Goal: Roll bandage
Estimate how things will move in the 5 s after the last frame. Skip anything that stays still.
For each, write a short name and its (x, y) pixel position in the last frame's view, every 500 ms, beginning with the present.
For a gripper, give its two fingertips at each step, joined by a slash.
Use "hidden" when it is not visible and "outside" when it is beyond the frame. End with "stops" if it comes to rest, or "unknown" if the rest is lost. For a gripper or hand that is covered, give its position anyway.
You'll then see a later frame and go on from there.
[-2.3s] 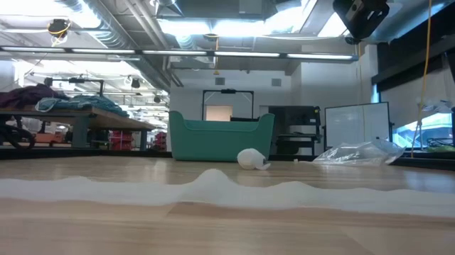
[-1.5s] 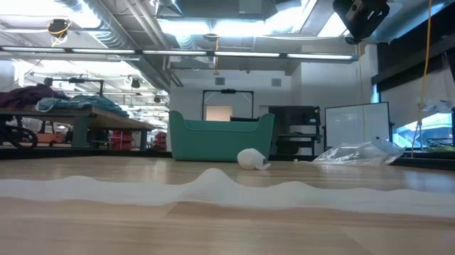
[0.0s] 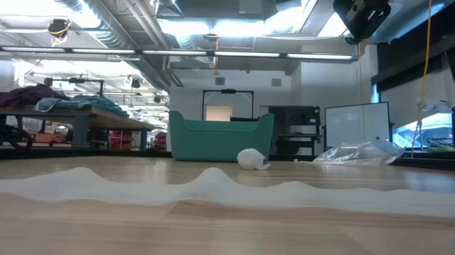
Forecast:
long white gauze bandage: (218, 191) (218, 191) (219, 191) (220, 192) (220, 192) (220, 192) (219, 191) (218, 191) (121, 186) (139, 163) (156, 141)

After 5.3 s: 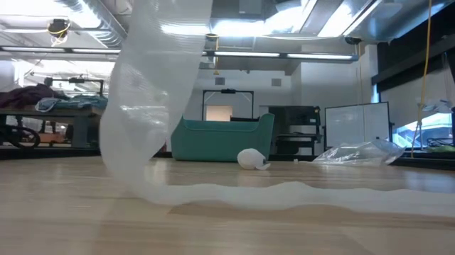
long white gauze bandage: (167, 127) (166, 127) (164, 126) (187, 125) (210, 130) (222, 141) (210, 131) (207, 125) (218, 124) (220, 124) (219, 131)
robot's left gripper: outside outside outside outside outside outside outside (146, 43)/(146, 43) outside outside outside

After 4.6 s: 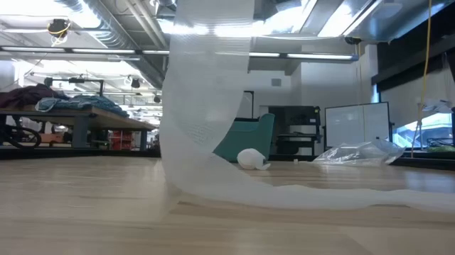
long white gauze bandage: (220, 124) (218, 133) (217, 138) (217, 138) (217, 138) (238, 130) (289, 109) (341, 89) (252, 154) (196, 131) (177, 121)

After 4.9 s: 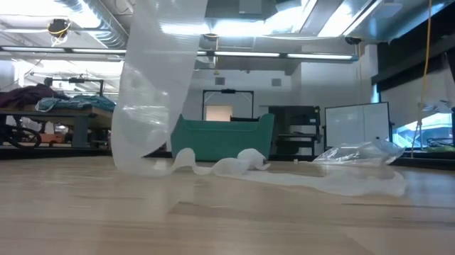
long white gauze bandage: (178, 120) (172, 121) (169, 122) (171, 123) (180, 123) (193, 124) (206, 124) (209, 122) (212, 123) (212, 135) (206, 135)

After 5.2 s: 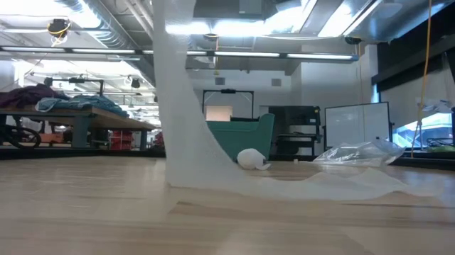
long white gauze bandage: (203, 135) (199, 135) (199, 135) (199, 134) (198, 132) (197, 132) (198, 132) (232, 131) (282, 111) (272, 98) (262, 104)

